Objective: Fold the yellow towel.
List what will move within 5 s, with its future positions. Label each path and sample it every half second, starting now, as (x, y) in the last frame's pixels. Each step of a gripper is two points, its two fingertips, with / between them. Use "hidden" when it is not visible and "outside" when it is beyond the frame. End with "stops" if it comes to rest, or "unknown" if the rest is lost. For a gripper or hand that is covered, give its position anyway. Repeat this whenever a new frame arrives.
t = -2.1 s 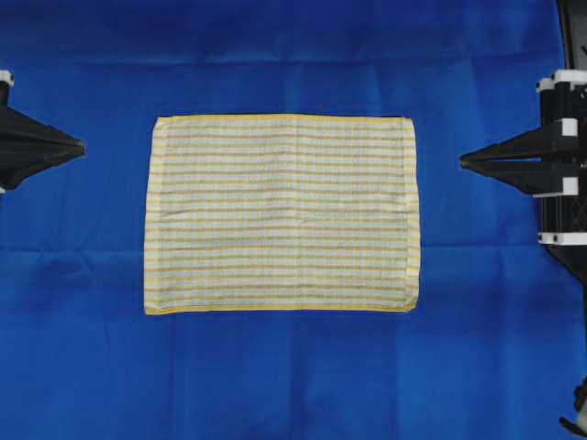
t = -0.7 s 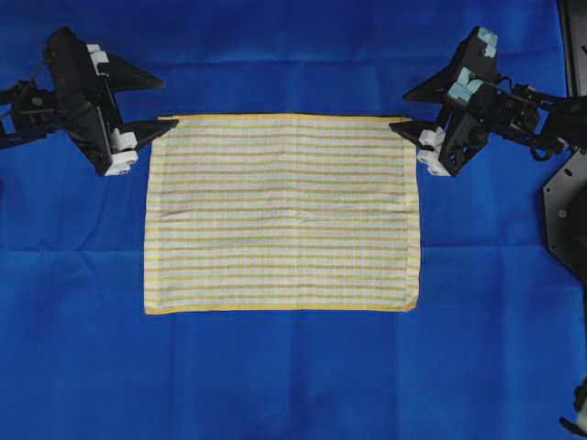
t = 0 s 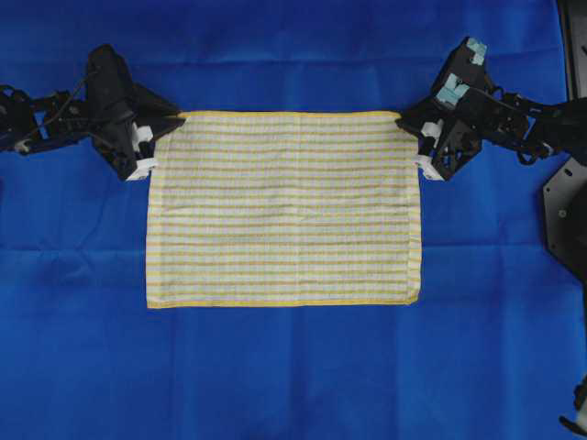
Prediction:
yellow checked towel: (284, 209) (284, 208) (284, 201) (283, 210) (283, 235) (282, 247) stops
robot's left gripper: (173, 114)/(178, 126) (173, 116)/(175, 121) (169, 101)/(171, 107) (172, 129)/(174, 135) (164, 204)/(164, 210) (160, 257)/(159, 264) (165, 261)/(164, 268) (163, 245)/(157, 290) (172, 202)/(170, 245) (174, 187)/(175, 227) (174, 194)/(176, 218)
robot's right gripper: (401, 122)/(406, 115) (401, 122)/(405, 116) (405, 114)/(410, 108) (404, 134)/(408, 128) (404, 216)/(406, 209) (404, 265)/(405, 257) (405, 279)/(406, 270) (406, 306)/(409, 254) (395, 234)/(408, 191) (396, 221)/(413, 181) (399, 212)/(409, 192)

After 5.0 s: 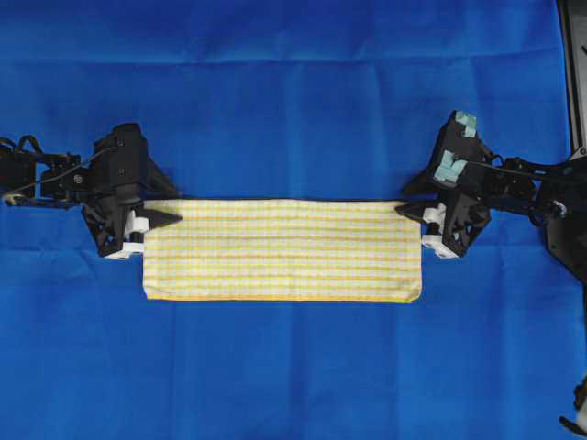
yellow checked towel: (283, 250) (283, 249) (282, 229) (281, 195) (282, 189) (299, 179) (317, 170) (325, 170) (354, 176) (357, 182) (313, 185)
robot's left gripper: (174, 192)/(176, 219) (174, 205)/(174, 210) (170, 193)/(170, 199) (153, 183)/(154, 189) (167, 232)/(166, 238) (222, 274)/(220, 281) (308, 296)/(306, 302) (334, 301)/(333, 308) (370, 306)/(369, 312) (370, 307)/(369, 313) (297, 291)/(297, 297)
robot's right gripper: (399, 213)/(410, 190) (401, 210)/(404, 203) (405, 203)/(406, 197) (416, 195)/(417, 188) (401, 136)/(404, 130) (379, 64)/(383, 58) (337, 25)/(341, 20) (325, 20)/(330, 14) (352, 27)/(356, 21) (351, 37)/(355, 32) (283, 40)/(287, 34)

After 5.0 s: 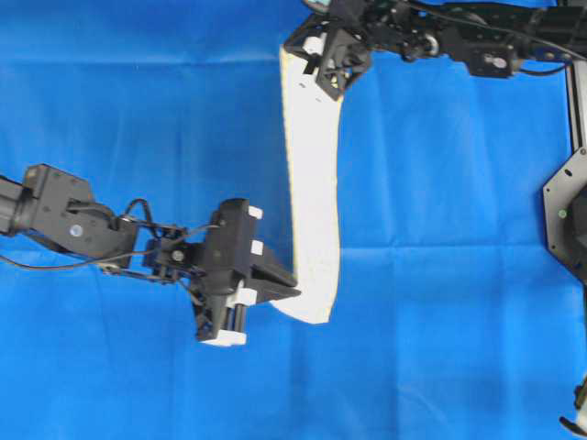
yellow checked towel: (313, 185) (305, 191) (294, 196) (282, 199) (282, 199) (282, 199) (282, 199) (282, 199) (282, 195) stops
robot's left gripper: (298, 291)/(297, 297) (286, 296)/(285, 305) (270, 288)/(266, 323) (215, 249)/(212, 285) (204, 206)/(203, 242) (209, 148)/(213, 182) (227, 62)/(243, 95) (236, 58)/(253, 88) (252, 71)/(254, 77) (251, 67)/(253, 72) (251, 54)/(253, 60)
robot's right gripper: (283, 39)/(287, 34) (269, 56)/(273, 50) (258, 76)/(280, 38) (299, 87)/(319, 47) (353, 137)/(368, 93) (343, 108)/(363, 68) (327, 77)/(351, 45) (311, 82)/(336, 52) (319, 72)/(324, 67) (319, 70)/(324, 64) (327, 61)/(333, 56)

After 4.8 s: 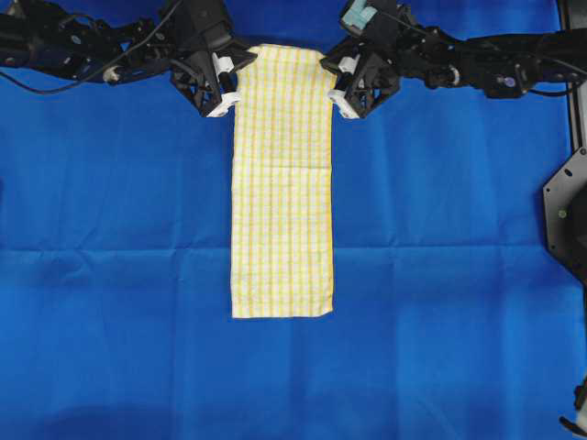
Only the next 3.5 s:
yellow checked towel: (283, 182) (282, 204) (282, 225) (282, 242) (281, 248) stops
robot's left gripper: (251, 53)/(253, 59) (249, 90)/(251, 96) (251, 183)/(251, 190) (246, 267)/(245, 274) (244, 294)/(242, 301) (243, 294)/(241, 303) (214, 282)/(210, 302) (149, 261)/(143, 281)
robot's right gripper: (324, 61)/(330, 56) (327, 91)/(332, 85) (329, 182)/(333, 176) (327, 250)/(329, 242) (321, 280)/(323, 271) (318, 294)/(323, 272) (348, 300)/(352, 249) (427, 280)/(418, 224)

